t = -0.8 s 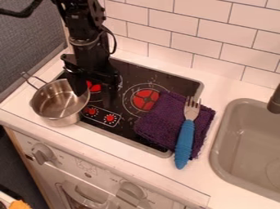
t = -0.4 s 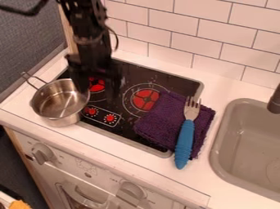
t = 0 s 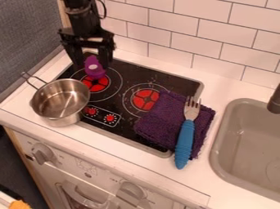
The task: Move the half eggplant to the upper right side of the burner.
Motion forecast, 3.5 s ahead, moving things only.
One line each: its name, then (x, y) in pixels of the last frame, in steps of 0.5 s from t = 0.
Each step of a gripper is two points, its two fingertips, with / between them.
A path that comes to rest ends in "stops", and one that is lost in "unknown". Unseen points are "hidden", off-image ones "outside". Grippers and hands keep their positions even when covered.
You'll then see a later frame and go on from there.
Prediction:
purple half eggplant: (94, 67) (96, 67) (94, 66) (86, 66) (105, 70) (161, 72) (181, 84) (174, 82)
black robot gripper: (79, 66)/(105, 68) (78, 69)/(105, 70) (77, 71)/(103, 71) (74, 74)/(99, 71) (93, 75)/(117, 76) (149, 76)/(172, 81) (168, 90)/(191, 96) (157, 91)/(188, 97)

